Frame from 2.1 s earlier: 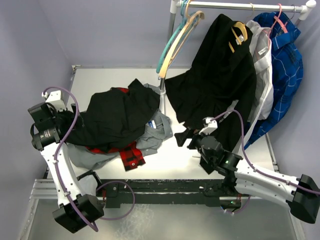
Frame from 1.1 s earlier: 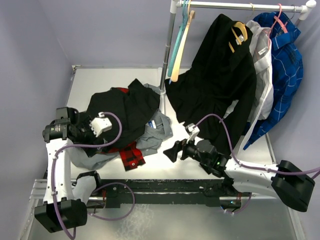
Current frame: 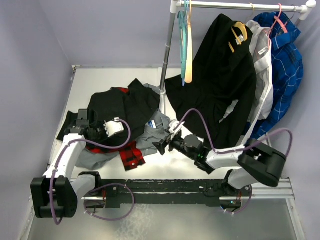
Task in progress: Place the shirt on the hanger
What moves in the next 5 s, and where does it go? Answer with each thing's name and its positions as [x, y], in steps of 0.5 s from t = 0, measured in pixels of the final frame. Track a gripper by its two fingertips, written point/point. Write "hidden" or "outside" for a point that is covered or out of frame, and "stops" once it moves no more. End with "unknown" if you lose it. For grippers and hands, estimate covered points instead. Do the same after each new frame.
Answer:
black button-up shirt: [118, 116] [118, 116] [118, 116] [117, 115] [114, 117] [117, 118] [117, 119] [118, 115] [119, 111] [123, 101] [126, 106]
beige plastic hanger: [189, 41] [191, 41] [192, 41] [193, 40] [194, 39] [194, 38] stops
robot's left gripper: [104, 136]/[105, 138] [103, 132]/[103, 132] [102, 131]/[102, 131] [100, 127]/[100, 127] [86, 107]/[86, 108] [101, 139]/[106, 157] [99, 138]/[104, 156] [109, 132]/[113, 148] [103, 120]/[103, 120] [77, 80]/[77, 80] [59, 65]/[59, 65]
robot's right gripper: [153, 142]/[164, 131] [143, 135]/[149, 124] [136, 136]/[141, 125] [135, 127]/[135, 127] [142, 108]/[142, 108] [139, 113]/[139, 113] [142, 108]/[142, 108] [149, 95]/[149, 95] [152, 93]/[152, 93] [163, 51]/[163, 51] [167, 70]/[167, 70]

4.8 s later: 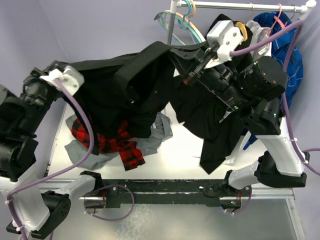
black button-up shirt: [126, 91] [127, 135] [131, 131] [133, 128] [131, 128] stops
beige plastic hanger: [195, 37] [195, 37] [193, 37] [195, 36] [197, 36] [194, 37] [197, 37] [194, 38] [193, 38] [195, 36] [204, 38]
robot's left gripper: [57, 59]/[57, 59] [107, 110]/[107, 110] [115, 99]/[115, 99] [115, 92]/[115, 92] [113, 79]/[126, 90] [115, 100]/[126, 114] [119, 110]/[128, 125] stops
robot's right gripper: [166, 44]/[166, 44] [156, 138]/[156, 138] [161, 118]/[161, 118] [162, 118]/[164, 117] [154, 138]/[163, 124] [177, 72]/[196, 59] [205, 19]/[216, 15] [198, 33]/[207, 31] [196, 37]/[205, 35] [197, 39]/[204, 38] [204, 38]/[206, 38]

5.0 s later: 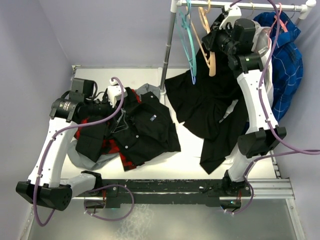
beige plastic hanger: [205, 38] [220, 38] [223, 84] [208, 128] [193, 137] [186, 138] [180, 138] [171, 126] [165, 124] [160, 124] [153, 123]
robot's left gripper: [120, 112]/[128, 126] [132, 113]/[138, 123] [129, 107]/[137, 117] [132, 111]/[139, 121] [131, 108]/[137, 115] [136, 113]/[136, 113] [136, 102]/[136, 102] [138, 99]/[138, 99] [138, 98]/[138, 98] [140, 99]/[140, 99] [141, 106]/[141, 106]
robot's right gripper: [204, 38]/[206, 38] [215, 41]/[217, 40] [219, 90]/[220, 90] [209, 143]/[210, 142] [198, 148]/[198, 148] [193, 144]/[193, 144] [187, 142]/[187, 142] [177, 126]/[177, 126] [168, 127]/[168, 127] [162, 127]/[161, 127] [154, 124]/[154, 124]

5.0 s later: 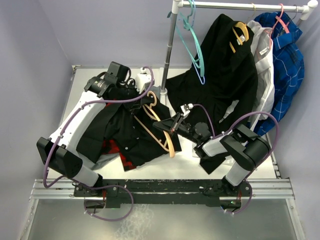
beige plastic hanger: [153, 123] [151, 123] [152, 124] [153, 124] [152, 124] [152, 124] [152, 125] [153, 126] [155, 127] [156, 130] [156, 130]
robot's left gripper: [141, 106]/[141, 106] [141, 111]/[141, 111] [138, 116]/[143, 126] [136, 98]/[132, 114] [143, 90]/[138, 105] [146, 95]/[141, 109] [148, 108]/[146, 110] [145, 109]/[144, 111] [143, 110]/[142, 113] [147, 118]/[143, 127] [145, 125]/[145, 126]
robot's right gripper: [154, 123]/[154, 124] [151, 122]/[151, 122] [152, 121]/[152, 122] [152, 122]/[152, 122] [152, 122]/[152, 122] [151, 122]/[151, 122] [151, 123]/[151, 123] [152, 124]/[152, 125] [155, 127]/[155, 127] [157, 130]/[157, 130] [159, 134]/[159, 134]

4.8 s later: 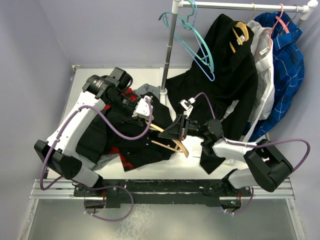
beige plastic hanger: [157, 131] [153, 128] [148, 125] [148, 117] [152, 105] [153, 102] [153, 101] [154, 101] [149, 111] [144, 112] [142, 107]
robot's left gripper: [145, 124]/[145, 125] [143, 126]/[142, 127] [135, 118]/[135, 120] [134, 107]/[134, 109] [137, 98]/[137, 100] [138, 96]/[138, 98] [139, 95]/[139, 97] [140, 95]/[140, 97] [134, 104]/[134, 106] [129, 107]/[129, 109] [129, 99]/[129, 101]
robot's right gripper: [159, 134]/[158, 133] [177, 127]/[172, 117] [196, 126]/[203, 114] [191, 143]/[196, 135] [175, 143]/[179, 137] [173, 130]/[178, 127] [170, 132]/[174, 128] [172, 131]/[172, 131] [188, 124]/[188, 124] [191, 119]/[191, 119] [190, 119]/[190, 119]

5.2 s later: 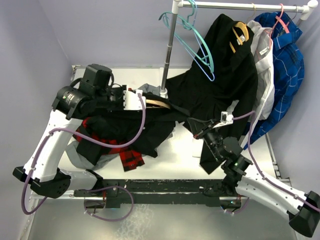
black button-up shirt: [131, 125] [131, 124] [131, 125] [132, 128] [133, 129] [134, 129] [136, 129] [136, 128] [140, 124] [143, 124] [145, 124]
beige plastic hanger: [142, 104] [146, 101] [149, 104] [149, 115] [148, 121] [148, 122] [150, 121] [152, 118] [163, 119] [166, 119] [166, 119]
robot's left gripper: [127, 98]/[127, 99] [132, 91]/[133, 93] [143, 101]/[143, 103] [142, 113]/[142, 114] [142, 116]/[141, 118] [143, 118]/[142, 119] [146, 116]/[146, 118] [149, 117]/[149, 118] [129, 91]/[129, 111] [118, 107]/[120, 125] [122, 116]/[126, 132]
robot's right gripper: [189, 118]/[189, 118] [168, 116]/[168, 116] [160, 129]/[171, 118] [181, 130]/[194, 110] [179, 141]/[183, 122] [170, 134]/[172, 121] [166, 128]/[167, 120] [162, 126]/[162, 125] [173, 129]/[174, 128] stops

